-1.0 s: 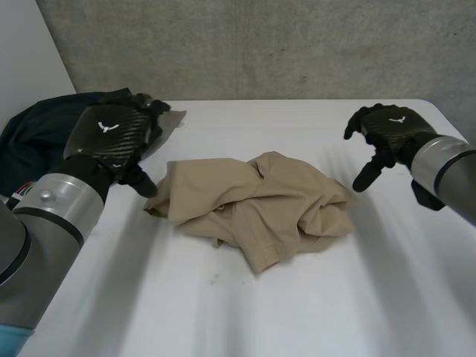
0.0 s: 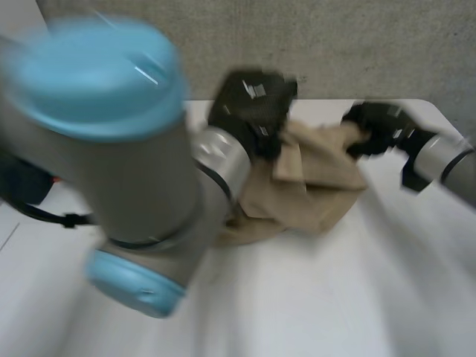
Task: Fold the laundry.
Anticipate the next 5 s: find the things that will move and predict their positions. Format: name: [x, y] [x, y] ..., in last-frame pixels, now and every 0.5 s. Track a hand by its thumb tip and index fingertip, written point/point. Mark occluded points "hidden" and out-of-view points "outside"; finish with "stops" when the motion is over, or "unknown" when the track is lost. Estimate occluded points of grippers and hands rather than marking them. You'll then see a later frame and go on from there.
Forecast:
khaki shorts: [284, 184] [272, 140] [223, 193] [225, 191] [225, 191] [223, 184] [211, 181] [204, 181] [213, 156] [228, 153] [241, 173]
left robot hand: [274, 152]/[286, 128] outside [146, 135]/[152, 113] [114, 130]/[138, 79] [152, 251]/[176, 203] [144, 275]/[172, 226] [117, 245]/[141, 192] [115, 210]/[125, 180] [120, 112]/[122, 91] [134, 109]/[137, 86] [156, 194]/[163, 176]
right robot hand: [350, 152]/[344, 126] outside [288, 127]/[285, 82] [319, 138]/[301, 70] [307, 224]/[282, 177] [292, 241]/[268, 204] [286, 214]/[266, 180] [307, 182]/[289, 160] [350, 104]/[342, 87] [366, 107]/[361, 90] [360, 183]/[348, 168]

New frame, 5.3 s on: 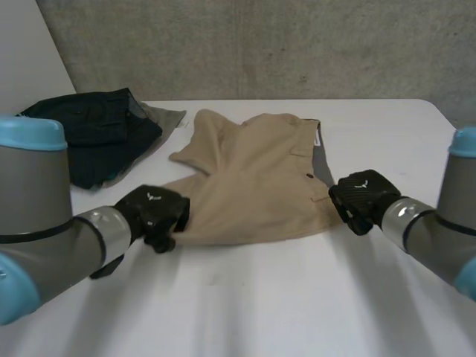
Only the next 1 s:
khaki shorts: [249, 184] [232, 192] [222, 197]
left robot hand: [170, 245]/[179, 229] [153, 210]/[162, 194] [143, 189]/[152, 173]
right robot hand: [356, 229]/[341, 215] [336, 241]/[323, 220] [324, 248]/[312, 222]

